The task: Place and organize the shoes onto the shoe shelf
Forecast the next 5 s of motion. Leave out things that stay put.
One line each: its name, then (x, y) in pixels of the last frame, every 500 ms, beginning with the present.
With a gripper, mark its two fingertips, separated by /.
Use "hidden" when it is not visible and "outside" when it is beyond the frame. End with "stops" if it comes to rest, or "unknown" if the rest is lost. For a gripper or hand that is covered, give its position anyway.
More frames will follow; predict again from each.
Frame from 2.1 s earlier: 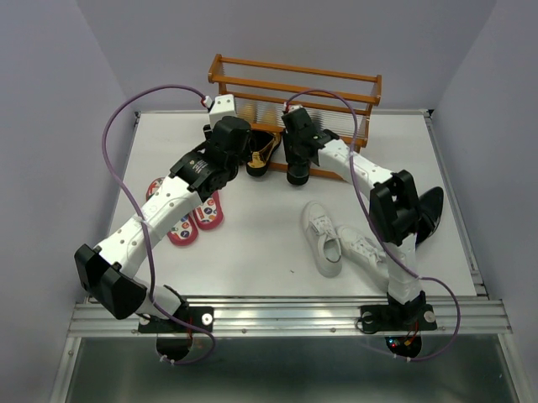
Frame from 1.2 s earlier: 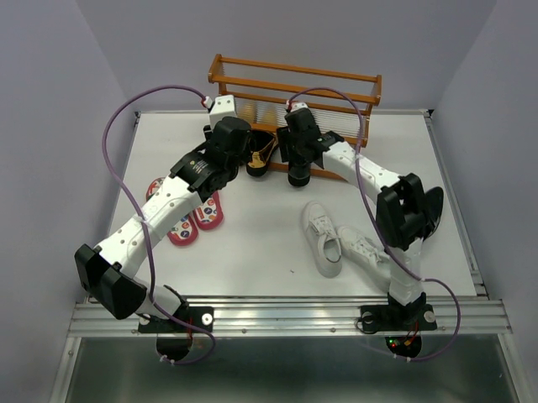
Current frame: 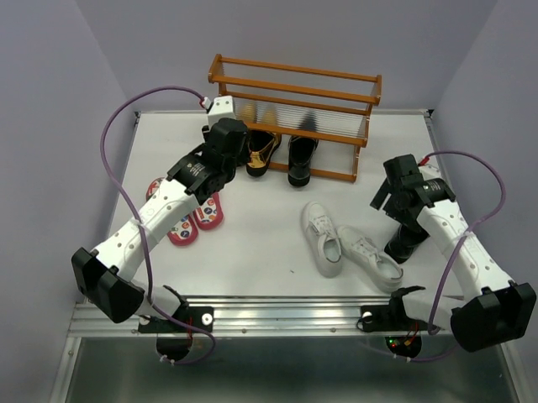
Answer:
black shoe: (415, 225) (415, 225) (414, 216) (411, 205) (391, 208) (359, 211) (353, 196) (341, 179) (338, 166) (335, 155) (335, 146)
robot's left gripper: (226, 148)/(242, 146) (225, 149)/(241, 147) (224, 152)/(239, 150) (221, 151)/(236, 149) (219, 147)/(234, 144) (217, 146)/(233, 144) (214, 146)/(230, 143) (206, 143)/(222, 139) (206, 145)/(222, 142) (203, 146)/(218, 143) (201, 148)/(216, 144)
robot's right gripper: (381, 209)/(409, 225) (384, 221)/(406, 237) (394, 226)/(394, 226) (403, 191)/(404, 192) (382, 214)/(382, 214) (352, 217)/(352, 217) (343, 205)/(343, 205) (332, 187)/(333, 187) (329, 177)/(329, 177) (326, 166)/(327, 166) (324, 159)/(324, 159)

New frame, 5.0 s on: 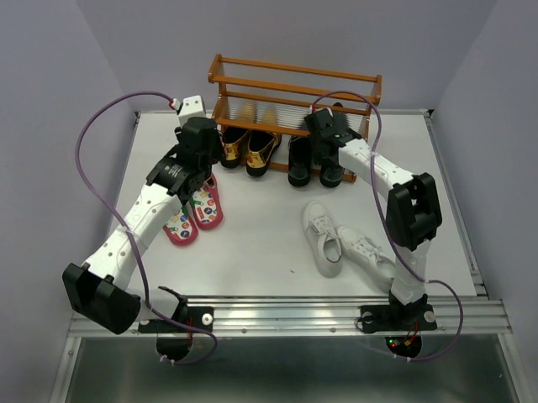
white sneaker: (322, 238) (322, 238) (322, 238) (322, 238) (322, 238) (321, 238) (317, 235) (300, 190) (294, 116) (317, 72) (315, 59)
robot's left gripper: (201, 148)/(216, 144) (199, 147)/(213, 143) (194, 151)/(209, 147) (183, 146)/(199, 141) (188, 144)/(203, 140) (192, 148)/(208, 144) (195, 150)/(210, 146) (195, 149)/(210, 144) (192, 146)/(207, 142) (194, 151)/(209, 146) (194, 151)/(209, 147)
robot's right gripper: (324, 159)/(324, 159) (316, 156)/(328, 153) (312, 152)/(331, 150) (318, 184)/(340, 182) (330, 242)/(350, 242) (331, 258)/(345, 259) (335, 253)/(335, 253) (327, 207)/(328, 207) (309, 123)/(309, 123) (338, 96)/(338, 96) (328, 90)/(328, 90)

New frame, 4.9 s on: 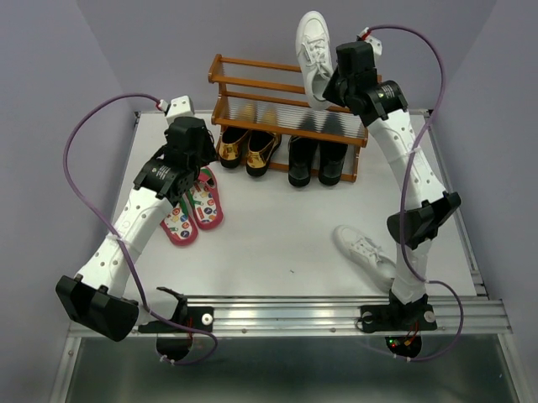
white sneaker: (314, 60) (315, 59) (319, 58) (317, 73) stops
white sneaker: (368, 257) (368, 257) (368, 257) (368, 257) (368, 257) (368, 257) (368, 257) (368, 257) (363, 254) (349, 241) (336, 233)
robot's right gripper: (330, 89)/(331, 89) (325, 88)/(326, 88) (325, 86)/(325, 86) (324, 73)/(330, 78) (317, 66)/(337, 83) (357, 66)/(386, 86) (366, 205)/(396, 218) (360, 253)/(386, 267) (364, 266)/(364, 266) (341, 235)/(342, 236) (327, 220)/(343, 228)

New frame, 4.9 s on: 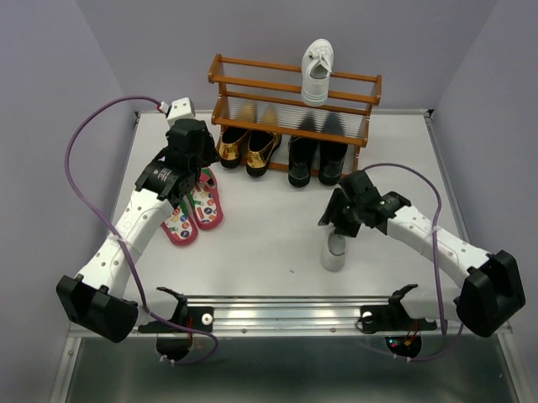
white sneaker: (336, 233) (336, 233) (339, 233) (354, 196) (355, 134) (353, 76) (360, 59) (355, 66) (354, 67) (351, 75) (351, 76)
robot's right gripper: (320, 223)/(335, 231) (339, 241)/(356, 248) (348, 251)/(348, 251) (367, 215)/(368, 215) (372, 159)/(373, 160) (364, 103)/(364, 103) (379, 82)/(379, 83) (362, 90)/(362, 90) (361, 90)/(361, 90) (358, 74)/(366, 80) (352, 68)/(373, 82)

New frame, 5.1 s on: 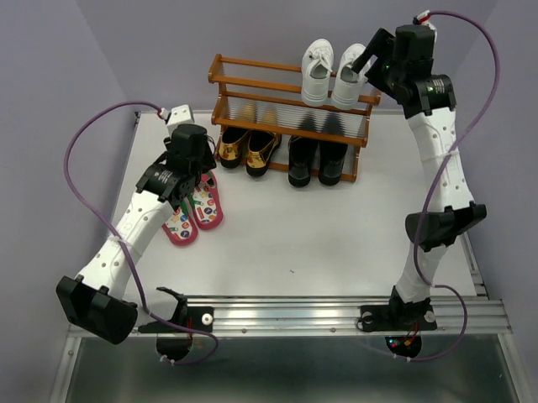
pink patterned flip-flop: (202, 196) (202, 196) (202, 196) (201, 195) (193, 190) (231, 164) (257, 146) (268, 136) (274, 126) (279, 120) (276, 117)
robot's left gripper: (191, 160)/(206, 156) (196, 197)/(210, 193) (202, 195)/(219, 189) (210, 188)/(210, 188) (201, 182)/(201, 182) (240, 166)/(240, 166) (267, 144)/(267, 144) (277, 134)/(277, 134) (283, 122)/(283, 122) (285, 114)/(286, 115) (283, 112)/(284, 112)
robot's right gripper: (356, 62)/(380, 79) (388, 91)/(417, 106) (375, 133)/(404, 146) (376, 141)/(405, 154) (375, 147)/(403, 161) (383, 148)/(412, 163) (386, 151)/(416, 167) (387, 154)/(417, 170) (386, 155)/(416, 170) (387, 158)/(417, 174) (387, 160)/(417, 176)

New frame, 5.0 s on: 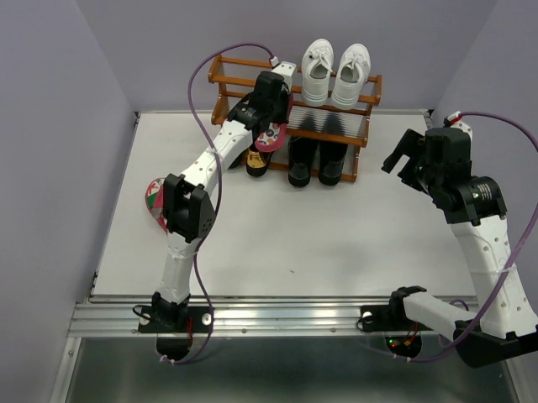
robot's left gripper: (283, 112)/(284, 112) (284, 111)/(284, 112) (290, 107)/(290, 107) (287, 106)/(294, 108) (282, 111)/(292, 115) (266, 126)/(276, 128) (192, 194)/(205, 189) (178, 207)/(190, 199) (173, 202)/(186, 193) (178, 202)/(187, 196) (182, 200)/(182, 200)
robot's right gripper: (387, 160)/(417, 176) (387, 160)/(417, 176) (387, 160)/(417, 176) (385, 160)/(415, 176) (384, 161)/(414, 177) (381, 166)/(410, 182) (379, 165)/(408, 179) stops

